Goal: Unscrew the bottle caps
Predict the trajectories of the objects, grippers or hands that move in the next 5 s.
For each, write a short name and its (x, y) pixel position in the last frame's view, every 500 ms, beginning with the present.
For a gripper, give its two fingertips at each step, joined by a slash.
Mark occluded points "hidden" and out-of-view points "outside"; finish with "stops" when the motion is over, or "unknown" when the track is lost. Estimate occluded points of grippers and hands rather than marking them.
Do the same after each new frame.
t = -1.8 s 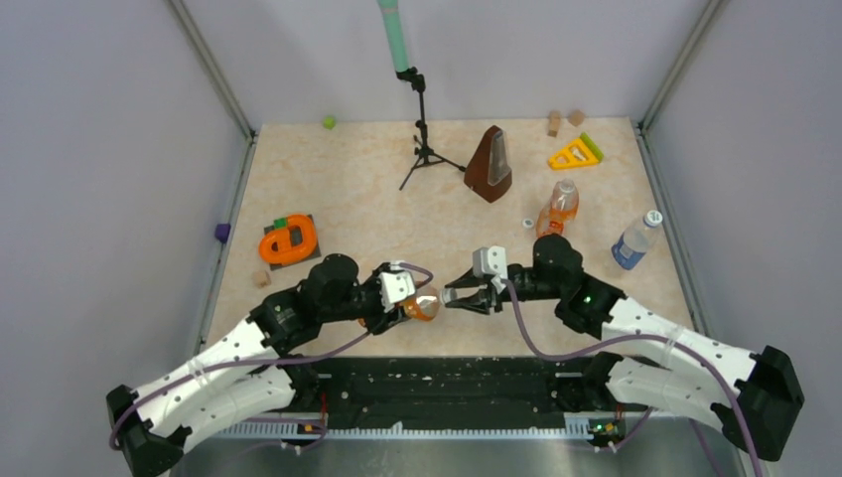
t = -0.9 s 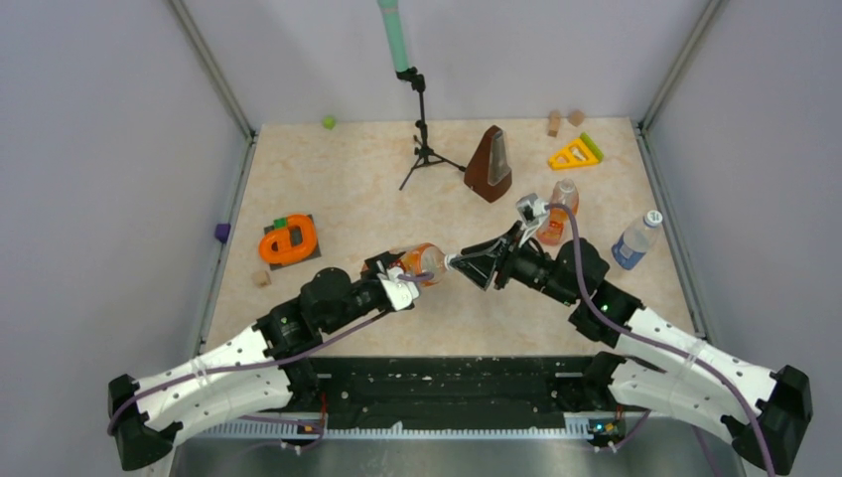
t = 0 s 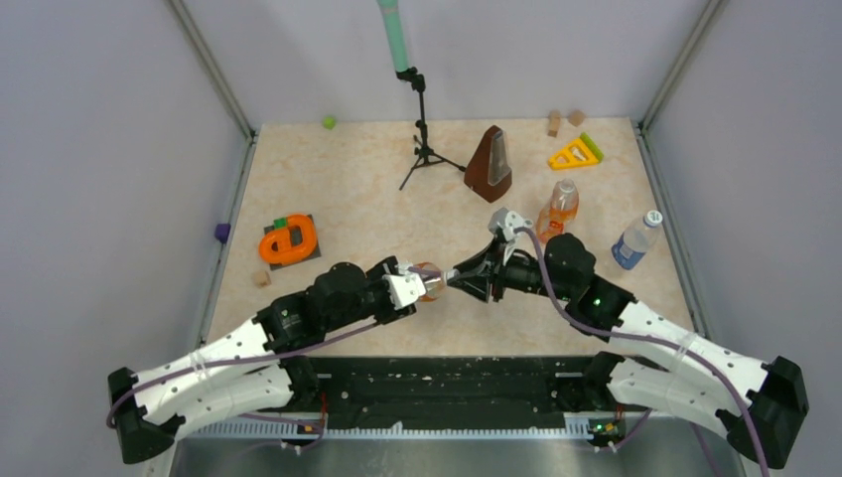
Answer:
wide orange-labelled bottle: (409, 283) (408, 298) (401, 265) (403, 266) (405, 267) (405, 268) (411, 274) (414, 296) (417, 276) (412, 269) (412, 269)
white bottle cap: (450, 277) (453, 288) (436, 250) (442, 255) (448, 261) (449, 262) (453, 267) (456, 287) (453, 268) (451, 262) (451, 261)
robot's left gripper: (404, 271)/(414, 295) (406, 282)/(414, 307) (390, 256)/(404, 277) (403, 255)/(415, 278) (405, 255)/(417, 279) (405, 255)/(417, 279) (406, 263)/(417, 286) (411, 284)/(419, 309) (409, 268)/(419, 292) (407, 258)/(418, 281) (409, 257)/(420, 281)
robot's right gripper: (448, 280)/(452, 270) (451, 295)/(451, 281) (451, 296)/(462, 249) (458, 252)/(473, 241) (447, 255)/(457, 250) (447, 260)/(455, 255) (449, 267)/(454, 261) (454, 294)/(455, 283) (457, 309)/(462, 273) (456, 264)/(468, 250) (449, 260)/(457, 252)

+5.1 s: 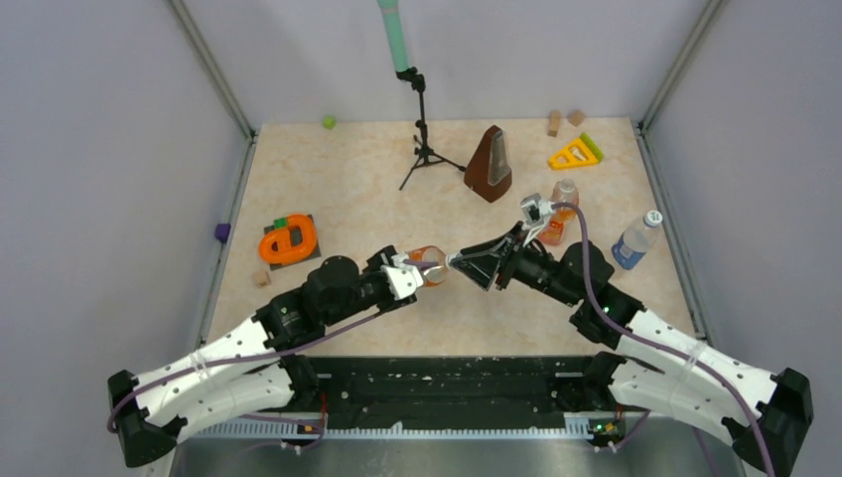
wide orange-labelled bottle: (412, 269) (412, 269) (414, 275) (415, 299) (412, 277) (413, 275) (412, 277) (408, 275) (411, 283) (419, 305) (413, 318)
white bottle cap: (451, 261) (450, 262) (451, 266) (454, 291) (446, 266) (450, 269) (449, 270) (446, 268) (449, 275) (459, 298) (458, 309)
robot's left gripper: (408, 257)/(419, 281) (407, 258)/(419, 282) (406, 265)/(416, 290) (413, 293)/(418, 319) (400, 267)/(411, 291) (404, 265)/(414, 289) (404, 267)/(413, 290) (401, 264)/(412, 288) (402, 267)/(413, 291) (415, 293)/(421, 318) (412, 303)/(417, 328)
robot's right gripper: (452, 259)/(460, 251) (450, 263)/(457, 256) (451, 269)/(455, 262) (458, 304)/(458, 292) (460, 306)/(464, 274) (458, 261)/(472, 247) (448, 260)/(461, 251) (444, 268)/(453, 259) (447, 271)/(452, 265) (459, 303)/(461, 292) (457, 315)/(456, 303)

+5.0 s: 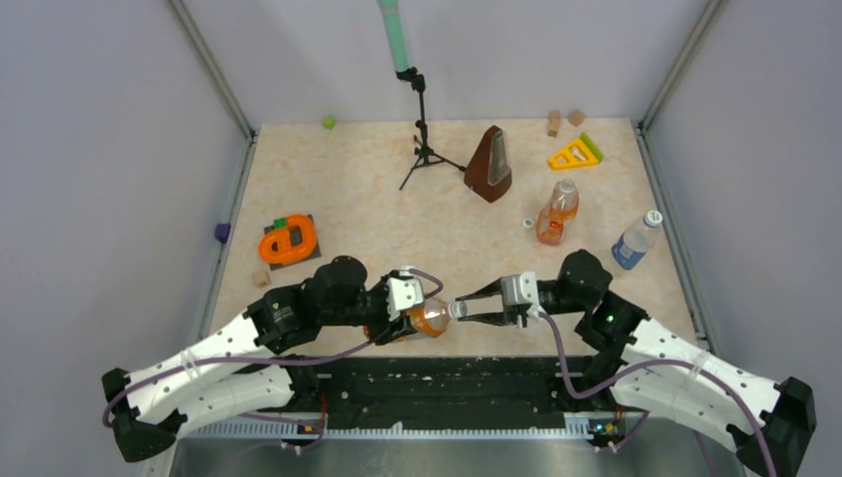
wide orange-labelled bottle: (412, 319) (409, 288) (414, 279) (413, 280) (411, 278) (411, 277) (412, 278) (413, 278) (414, 280) (417, 306) (418, 316)
white bottle cap: (458, 310) (447, 274) (451, 272) (450, 271) (449, 271) (449, 268) (450, 270) (451, 270) (451, 271) (457, 293) (462, 305)
robot's left gripper: (411, 303)/(416, 327) (399, 278)/(409, 301) (404, 271)/(414, 294) (409, 271)/(418, 294) (406, 265)/(417, 289) (406, 266)/(417, 289) (407, 267)/(417, 291) (407, 267)/(418, 291) (407, 269)/(418, 292) (415, 294)/(420, 317) (421, 312)/(421, 336)
robot's right gripper: (457, 315)/(455, 302) (459, 311)/(468, 276) (458, 251)/(469, 239) (446, 264)/(457, 257) (452, 273)/(460, 263) (449, 269)/(454, 263) (446, 273)/(453, 264) (450, 270)/(455, 264) (451, 271)/(455, 266) (455, 299)/(455, 288) (465, 321)/(460, 309)

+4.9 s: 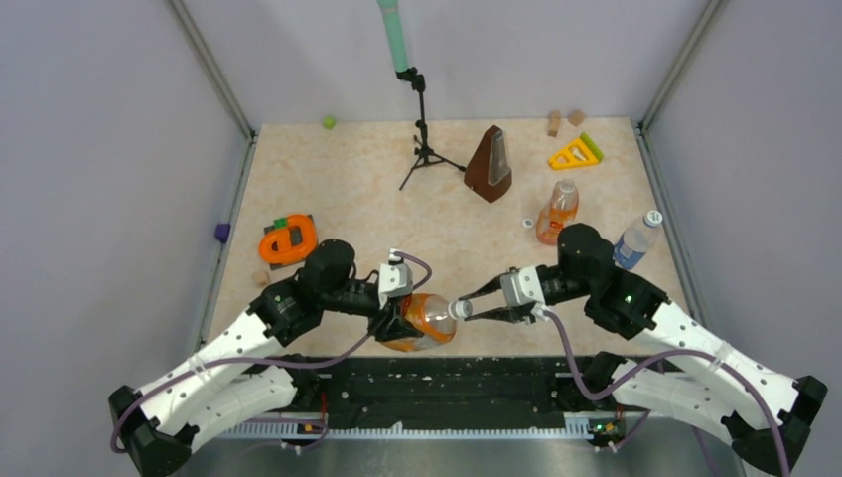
wide orange-labelled bottle: (420, 321) (413, 298) (405, 282) (398, 275) (397, 276) (395, 277) (396, 275) (400, 275) (408, 273) (413, 274) (416, 274)
white bottle cap: (462, 310) (464, 293) (466, 285) hidden hidden hidden hidden hidden hidden hidden hidden
robot's left gripper: (422, 307)/(423, 331) (418, 299)/(421, 322) (391, 270)/(403, 293) (393, 263)/(406, 285) (390, 263)/(404, 285) (388, 265)/(401, 287) (389, 265)/(402, 287) (392, 265)/(405, 286) (398, 264)/(412, 284) (403, 266)/(416, 286) (409, 270)/(421, 290)
robot's right gripper: (463, 315)/(459, 303) (471, 330)/(467, 318) (461, 245)/(467, 237) (474, 222)/(482, 220) (476, 217)/(484, 216) (474, 223)/(482, 222) (467, 226)/(479, 224) (466, 227)/(481, 223) (456, 251)/(460, 235) (440, 271)/(442, 253) (433, 264)/(437, 247)

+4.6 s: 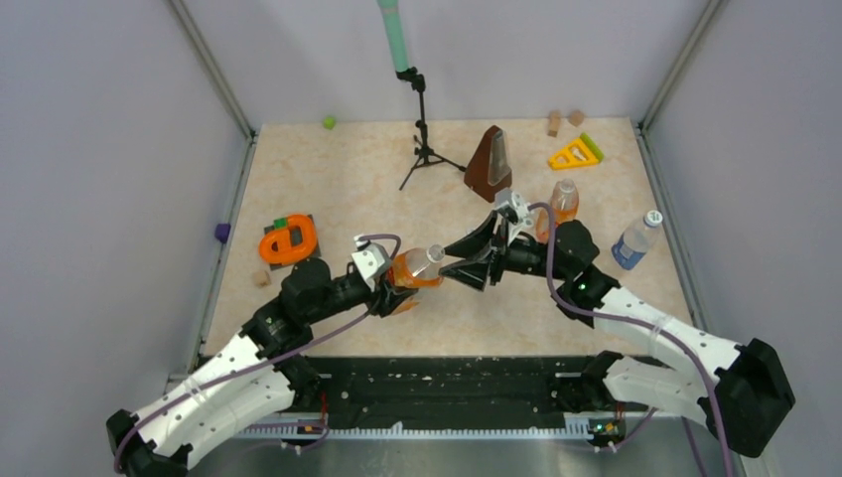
wide orange-labelled bottle: (414, 274) (416, 274) (418, 274) (420, 256) (426, 223) (430, 215) stops
robot's left gripper: (404, 267)/(417, 287) (409, 270)/(421, 290) (408, 268)/(420, 288) (375, 243)/(406, 268) (341, 239)/(380, 255) stops
robot's right gripper: (439, 269)/(442, 251) (433, 264)/(435, 249) (432, 259)/(434, 250) (432, 230)/(437, 223) (427, 194)/(436, 191) (423, 189)/(434, 185) (421, 195)/(438, 188) (421, 196)/(441, 186) (489, 182)/(515, 177) (586, 183)/(619, 190) (649, 196)/(682, 212)

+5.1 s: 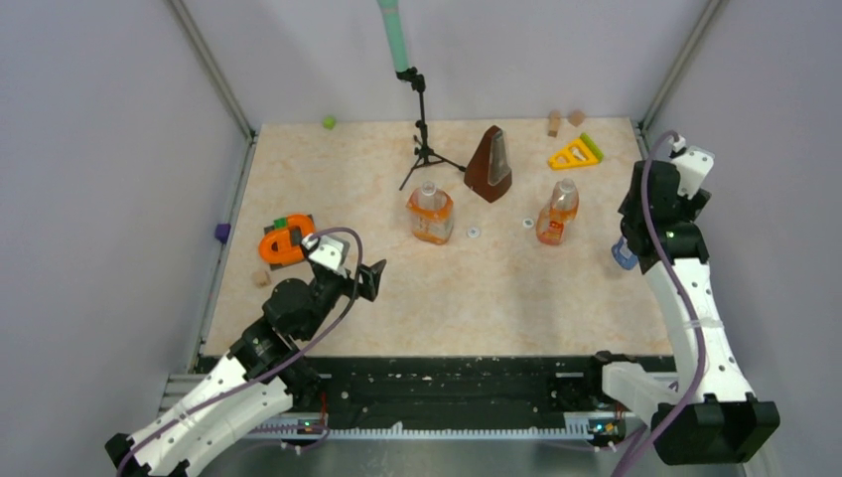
clear Pepsi bottle with blue label: (635, 241) (635, 241) (635, 241) (634, 242) (606, 246) (541, 257) (484, 271) (456, 278) (447, 268) (446, 271) (444, 275)
robot's left gripper: (346, 242)/(384, 259) (346, 242)/(383, 259) (345, 242)/(383, 259) (345, 242)/(383, 259) (350, 240)/(387, 258) (381, 246)/(410, 273) (420, 249)/(440, 282) (435, 260)/(447, 294) (435, 269)/(448, 296) (435, 267)/(448, 292) (437, 275)/(444, 292)
robot's right gripper: (645, 203)/(677, 218) (639, 209)/(667, 222) (642, 211)/(661, 220) (645, 211)/(658, 217) (627, 213)/(641, 219) (559, 222)/(568, 222) (519, 238)/(522, 235) (481, 244)/(485, 241) (482, 235)/(484, 233) (475, 238)/(477, 236) (470, 245)/(473, 241)

